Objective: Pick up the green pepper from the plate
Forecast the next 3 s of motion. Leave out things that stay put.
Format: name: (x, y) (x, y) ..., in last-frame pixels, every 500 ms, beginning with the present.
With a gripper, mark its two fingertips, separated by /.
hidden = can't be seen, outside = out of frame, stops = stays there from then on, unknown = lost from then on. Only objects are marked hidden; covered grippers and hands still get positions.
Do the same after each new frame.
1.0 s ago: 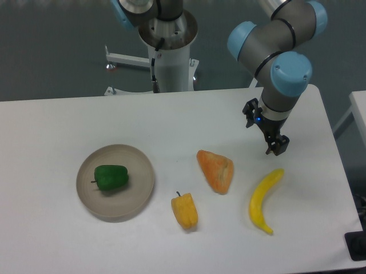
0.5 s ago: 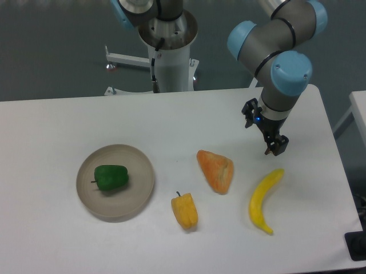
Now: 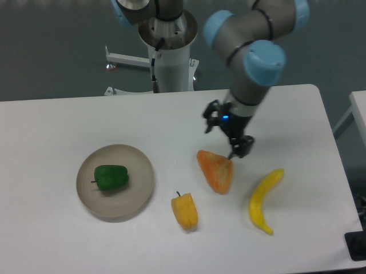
green pepper: (112, 178) (112, 178) (112, 178) (111, 178) (125, 174) (186, 155) (220, 144)
gripper: (232, 156)/(211, 132) (154, 164)/(136, 139) (123, 182)/(110, 156) (115, 189)/(104, 162) (111, 181)/(107, 173) (176, 163)/(170, 157) (243, 135)/(238, 131)

